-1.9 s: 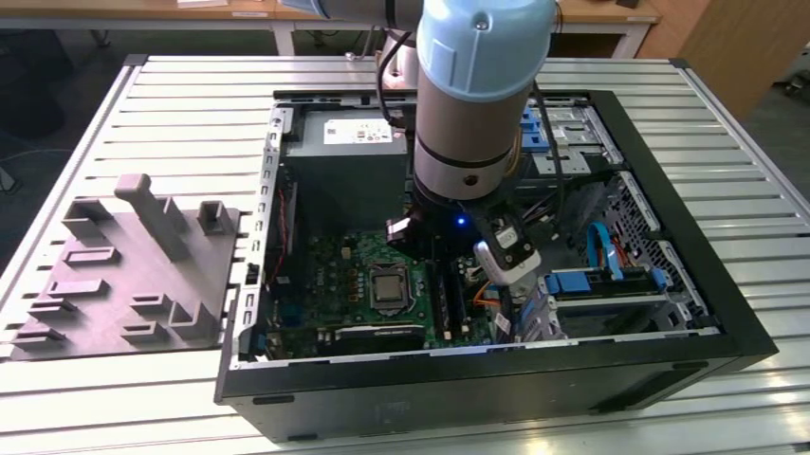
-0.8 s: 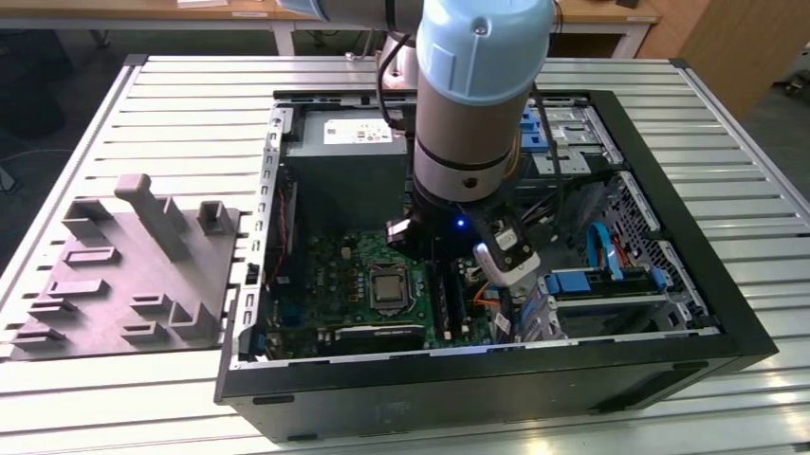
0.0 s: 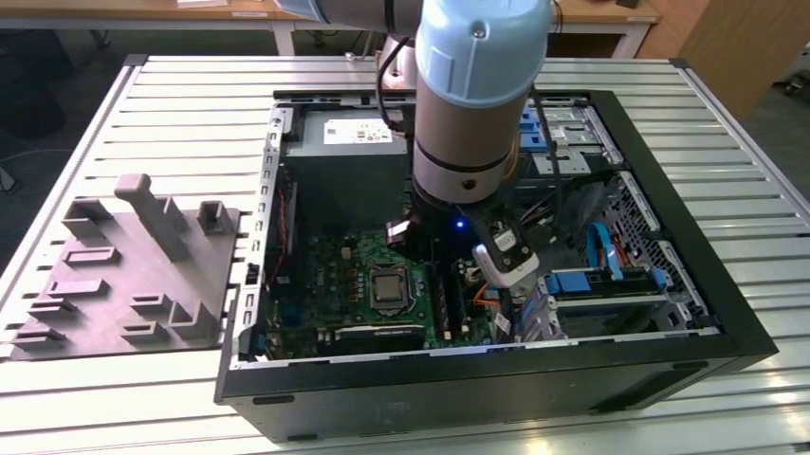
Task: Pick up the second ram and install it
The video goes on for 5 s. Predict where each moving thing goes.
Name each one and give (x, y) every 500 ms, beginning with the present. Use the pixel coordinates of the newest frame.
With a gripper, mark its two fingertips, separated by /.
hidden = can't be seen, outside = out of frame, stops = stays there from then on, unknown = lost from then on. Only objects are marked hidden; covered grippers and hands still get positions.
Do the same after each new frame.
gripper: (444, 276)/(443, 276) (444, 276)/(442, 276) (443, 277)/(442, 277) (443, 277)/(442, 277) (443, 278)/(442, 278) (443, 278)/(442, 278) (445, 278)/(441, 278) (449, 277)/(437, 278) (450, 271)/(438, 272) (452, 263)/(439, 264) (453, 260)/(440, 260)

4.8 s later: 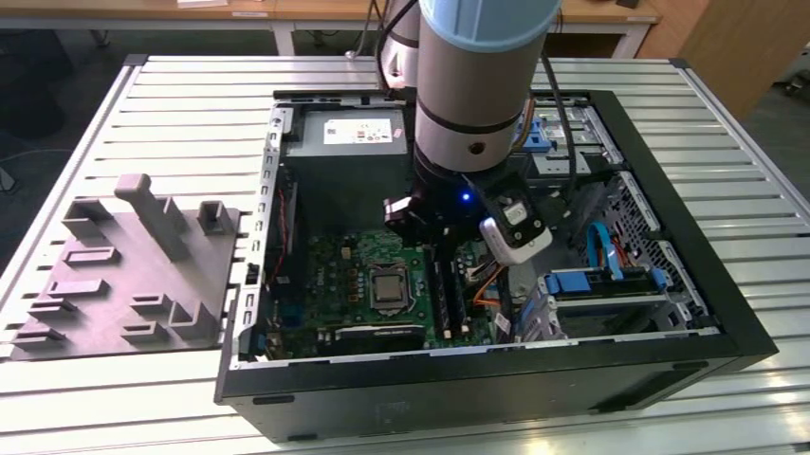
gripper: (453, 260)/(440, 261) (453, 260)/(440, 260) (453, 260)/(440, 260) (447, 260)/(446, 260) (447, 260)/(446, 260) (447, 259)/(446, 260) (447, 259)/(446, 259) (446, 256)/(446, 256) (445, 250)/(445, 250) (444, 244)/(443, 244) (442, 238)/(442, 238)

